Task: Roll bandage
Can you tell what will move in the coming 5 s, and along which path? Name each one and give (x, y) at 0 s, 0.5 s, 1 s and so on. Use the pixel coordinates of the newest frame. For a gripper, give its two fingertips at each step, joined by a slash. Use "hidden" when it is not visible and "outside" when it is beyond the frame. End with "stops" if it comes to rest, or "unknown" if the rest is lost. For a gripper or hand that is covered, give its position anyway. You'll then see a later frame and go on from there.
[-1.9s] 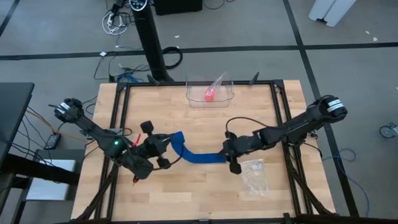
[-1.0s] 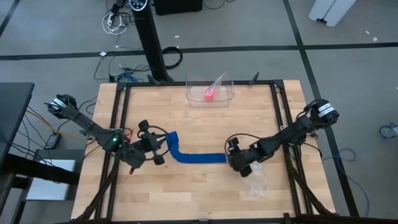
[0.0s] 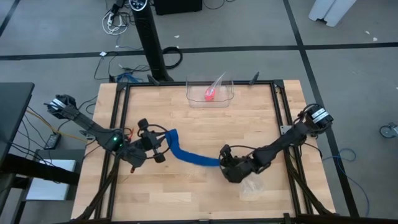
blue bandage: (187, 155) (188, 158) (191, 156) (193, 136) (192, 129) (191, 133) (189, 146) (187, 168) (185, 170) (183, 160) (182, 150)
robot's left gripper: (169, 132)/(170, 133) (167, 127)/(167, 127) (173, 138)/(174, 138) (181, 148)/(181, 148) (184, 159)/(184, 160) (183, 169)/(183, 170) (185, 175)/(185, 176) (185, 174)/(185, 175) (181, 170)/(181, 171) (175, 150)/(175, 151) (177, 142)/(177, 143)
robot's right gripper: (219, 163)/(219, 163) (222, 173)/(222, 173) (221, 139)/(221, 139) (212, 102)/(212, 102) (203, 79)/(203, 79) (200, 66)/(200, 66) (194, 84)/(194, 83) (195, 89)/(197, 83) (207, 103)/(207, 100) (200, 141)/(200, 138) (192, 153)/(195, 144)

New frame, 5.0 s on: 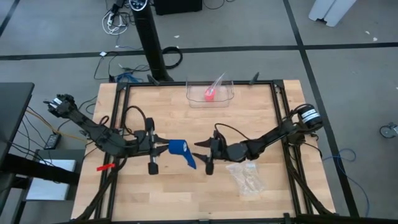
blue bandage: (182, 150) (181, 147) (181, 145) (181, 146) (180, 151) (182, 146) (183, 138) (187, 134) (189, 134) (190, 131) (191, 129)
robot's left gripper: (177, 142)/(177, 143) (176, 138)/(176, 139) (177, 136)/(177, 137) (173, 130)/(174, 131) (165, 121)/(165, 122) (168, 126)/(168, 127) (178, 138)/(178, 139) (185, 141)/(185, 142) (187, 134)/(187, 134) (192, 129)/(192, 129) (191, 136)/(192, 137)
robot's right gripper: (192, 153)/(195, 144) (193, 162)/(195, 150) (190, 160)/(192, 150) (188, 161)/(188, 161) (196, 189)/(196, 189) (197, 168)/(197, 168) (187, 135)/(187, 135) (185, 117)/(185, 117) (187, 131)/(187, 131) (190, 138)/(190, 138) (189, 120)/(189, 120)

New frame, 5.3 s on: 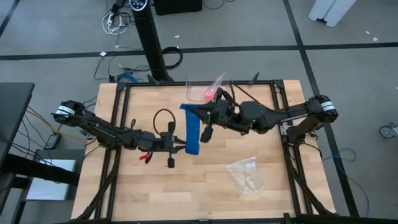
blue bandage: (192, 128) (193, 147) (193, 165) (189, 160) (186, 153) (185, 152) (184, 152) (182, 152) (183, 151) (187, 149) (189, 148)
robot's left gripper: (192, 145)/(192, 145) (194, 155)/(194, 156) (194, 161)/(194, 162) (190, 157)/(190, 158) (187, 149)/(187, 150) (186, 148)/(186, 149) (185, 151)/(185, 152) (183, 155)/(182, 156) (176, 136)/(177, 137) (178, 126)/(178, 127) (186, 138)/(186, 139)
robot's right gripper: (187, 106)/(187, 106) (189, 109)/(190, 107) (188, 127)/(190, 119) (209, 139)/(210, 130) (194, 155)/(195, 146) (187, 157)/(187, 150) (190, 145)/(190, 144) (194, 139)/(194, 139) (202, 156)/(202, 156) (200, 174)/(200, 174) (189, 158)/(189, 158)

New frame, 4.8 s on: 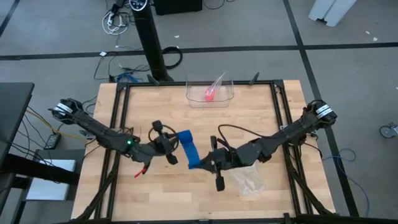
blue bandage: (189, 148) (188, 147) (189, 147) (189, 154) (187, 169) (185, 170) (184, 160) (185, 154) (185, 153) (187, 152) (190, 151)
robot's left gripper: (183, 132)/(183, 133) (187, 146)/(187, 147) (188, 150)/(188, 151) (188, 153)/(188, 154) (188, 165)/(188, 166) (183, 164)/(183, 165) (185, 157)/(185, 158) (186, 153)/(186, 154) (187, 151)/(187, 152) (186, 149)/(186, 151) (189, 145)/(189, 146)
robot's right gripper: (193, 167)/(193, 167) (185, 140)/(185, 140) (185, 137)/(185, 134) (185, 140)/(186, 131) (193, 151)/(192, 140) (198, 167)/(198, 155) (195, 160)/(196, 148) (193, 160)/(193, 150) (191, 150)/(191, 146) (193, 152)/(193, 152) (197, 161)/(197, 161)

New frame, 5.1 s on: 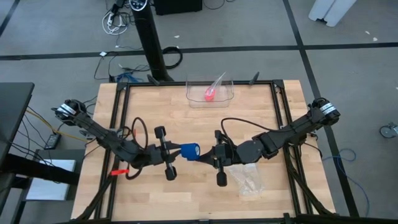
blue bandage: (190, 151) (190, 151) (189, 147) (194, 157) (199, 167) (202, 168) (204, 168) (204, 169) stops
robot's left gripper: (190, 145)/(190, 146) (190, 147)/(191, 147) (189, 143)/(190, 144) (193, 151)/(193, 152) (198, 163)/(199, 164) (203, 163)/(203, 164) (203, 164)/(203, 164) (203, 163)/(203, 166) (199, 162)/(199, 166) (197, 159)/(197, 163) (195, 171)/(195, 175)
robot's right gripper: (196, 161)/(196, 161) (195, 157)/(195, 156) (196, 159)/(197, 153) (204, 167)/(204, 161) (207, 162)/(208, 157) (202, 165)/(202, 165) (199, 163)/(199, 163) (201, 165)/(201, 165) (202, 166)/(202, 166) (201, 167)/(201, 165) (229, 163)/(229, 158)

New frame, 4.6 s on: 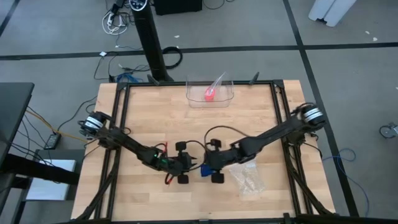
clear plastic bag: (247, 176) (247, 176) (248, 177) (242, 175) (228, 182) (223, 192) (223, 197) (222, 199) (223, 194) (225, 185) (225, 171)
robot's left gripper: (197, 159)/(197, 164) (195, 176)/(194, 178) (192, 178)/(191, 180) (190, 167)/(189, 168) (199, 161)/(198, 163) (213, 166)/(207, 171) (224, 176)/(216, 179) (228, 177)/(221, 180) (221, 183)/(213, 185) (224, 178)/(218, 180) (222, 162)/(222, 162)
robot's right gripper: (204, 166)/(204, 163) (231, 164)/(231, 159) (235, 170)/(234, 164) (232, 167)/(232, 167) (222, 185)/(222, 185) (223, 194)/(223, 194) (224, 198)/(224, 198) (224, 201)/(224, 201) (223, 200)/(223, 200) (224, 197)/(224, 197) (231, 191)/(230, 188)

